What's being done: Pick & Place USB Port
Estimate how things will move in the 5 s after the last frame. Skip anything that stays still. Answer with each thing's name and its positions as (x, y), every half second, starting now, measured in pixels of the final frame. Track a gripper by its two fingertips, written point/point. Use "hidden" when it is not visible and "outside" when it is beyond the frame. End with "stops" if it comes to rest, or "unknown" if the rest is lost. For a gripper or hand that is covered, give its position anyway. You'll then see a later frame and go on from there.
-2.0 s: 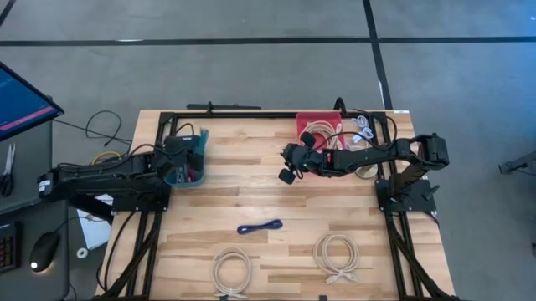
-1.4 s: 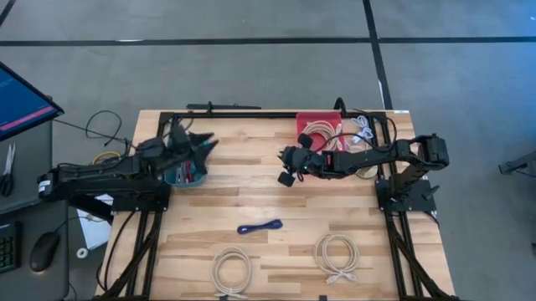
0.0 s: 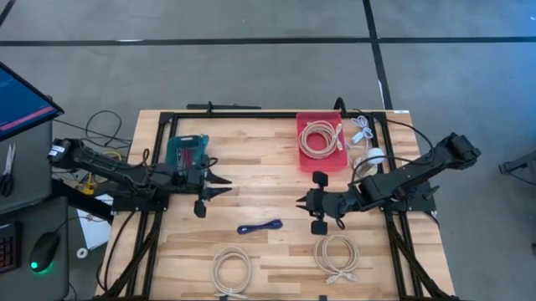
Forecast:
robot's right gripper: (297, 206)/(297, 203) (296, 203)/(296, 199) (294, 197)/(295, 194) (292, 197)/(292, 194) (293, 206)/(293, 202) (324, 212)/(326, 210) (328, 233)/(329, 230) (338, 244)/(340, 237) (339, 243)/(342, 232) (335, 241)/(337, 234) (344, 232)/(347, 226)

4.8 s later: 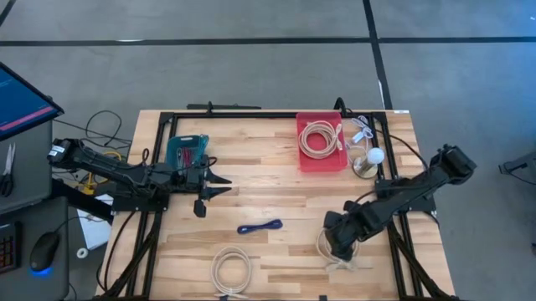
coiled beige cable: (338, 248) (339, 248) (339, 248) (339, 248) (341, 247) (334, 239) (326, 202) (321, 161) (320, 142) stops
robot's right gripper: (338, 237)/(340, 231) (343, 233)/(347, 222) (343, 233)/(348, 221) (343, 233)/(347, 223) (346, 228)/(346, 226) (341, 222)/(341, 222) (339, 184)/(339, 184) (339, 149)/(339, 149) (341, 127)/(341, 127) (338, 126)/(338, 125) (335, 130)/(335, 129)

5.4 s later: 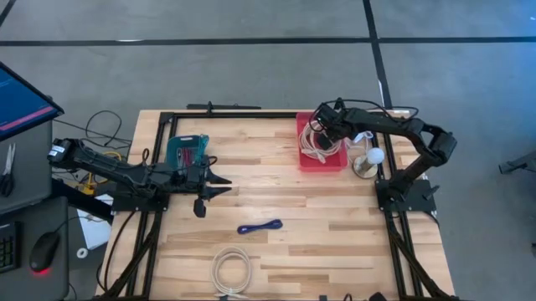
bundled dark blue cable: (260, 227) (260, 227) (260, 227) (260, 227) (260, 227) (260, 227) (260, 225) (260, 217) (260, 208) (260, 180) (257, 167)
robot's left gripper: (232, 183)/(231, 188) (232, 183)/(231, 188) (232, 183)/(231, 188) (232, 183)/(231, 188) (232, 183)/(231, 188) (232, 183)/(231, 188) (232, 183)/(231, 188) (232, 183)/(231, 188) (232, 183)/(231, 188) (231, 178)/(232, 183) (228, 158)/(231, 164)
robot's right gripper: (333, 133)/(337, 129) (313, 147)/(316, 141) (300, 184)/(301, 177) (289, 207)/(289, 200) (285, 223)/(284, 216) (279, 230)/(278, 223) (277, 234)/(276, 228) (276, 229)/(276, 227) (277, 219)/(277, 219) (281, 183)/(281, 183) (274, 172)/(274, 172)

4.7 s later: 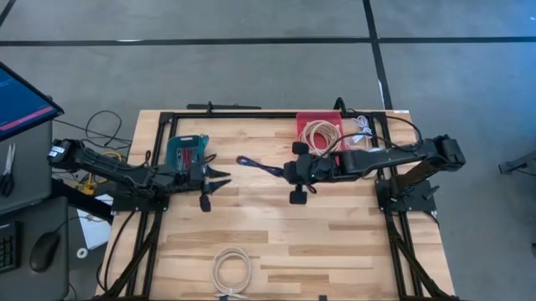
bundled dark blue cable: (260, 166) (254, 167) (251, 169) (248, 171) (246, 172) (245, 172) (245, 168) (245, 163) (228, 148) (199, 136) (195, 137)
robot's left gripper: (231, 175)/(232, 180) (229, 157)/(232, 166) (229, 154)/(232, 166) (229, 153)/(232, 164) (232, 163)/(232, 173) (232, 163)/(232, 171) (232, 165)/(232, 166) (231, 162)/(231, 162) (222, 148)/(222, 148) (194, 138)/(194, 138) (186, 141)/(187, 141)
robot's right gripper: (280, 174)/(280, 174) (272, 171)/(272, 171) (269, 175)/(269, 175) (267, 181)/(267, 181) (266, 180)/(266, 180) (266, 181)/(266, 181) (266, 181)/(266, 181) (271, 180)/(271, 178) (293, 162)/(294, 159) (315, 154)/(317, 151) (324, 158)/(326, 155)

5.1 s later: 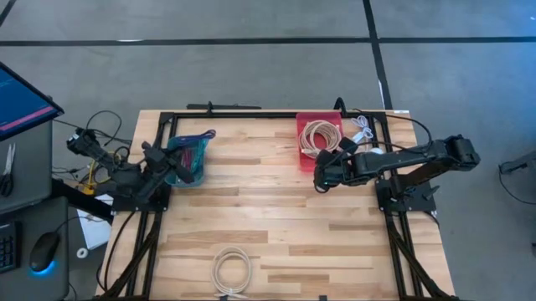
bundled dark blue cable: (195, 138) (184, 128) (189, 130) (188, 127) (188, 130) (188, 133) (179, 126) (172, 112) (172, 105) (184, 104) (186, 99)
robot's left gripper: (187, 142)/(187, 142) (174, 132)/(174, 132) (177, 134)/(177, 134) (178, 134)/(178, 134) (168, 127)/(169, 127) (180, 139)/(181, 139) (174, 132)/(175, 132) (164, 118)/(164, 118) (164, 112)/(165, 112) (175, 110)/(175, 110) (178, 102)/(178, 102)
robot's right gripper: (324, 157)/(326, 155) (325, 156)/(326, 153) (321, 155)/(323, 152) (317, 154)/(319, 152) stops

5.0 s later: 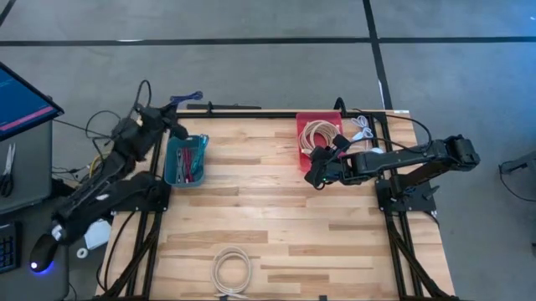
bundled dark blue cable: (186, 99) (183, 130) (178, 139) (178, 145) stops
robot's left gripper: (178, 102)/(178, 102) (174, 127)/(175, 128) (172, 142)/(172, 142) (174, 144)/(175, 144) (175, 145)/(176, 145) (173, 144)/(178, 146) (194, 134)/(196, 137) (207, 148)/(207, 149) (205, 160)/(205, 161) (214, 184)/(214, 184) (215, 195)/(215, 196)
robot's right gripper: (314, 153)/(316, 150) (314, 153)/(316, 150) (314, 153)/(316, 150) (314, 153)/(316, 150) (314, 153)/(316, 150) (314, 153)/(316, 150) (308, 157)/(309, 154) (312, 170)/(313, 167) (323, 175)/(325, 172) (325, 178)/(326, 175) (321, 182)/(322, 178)

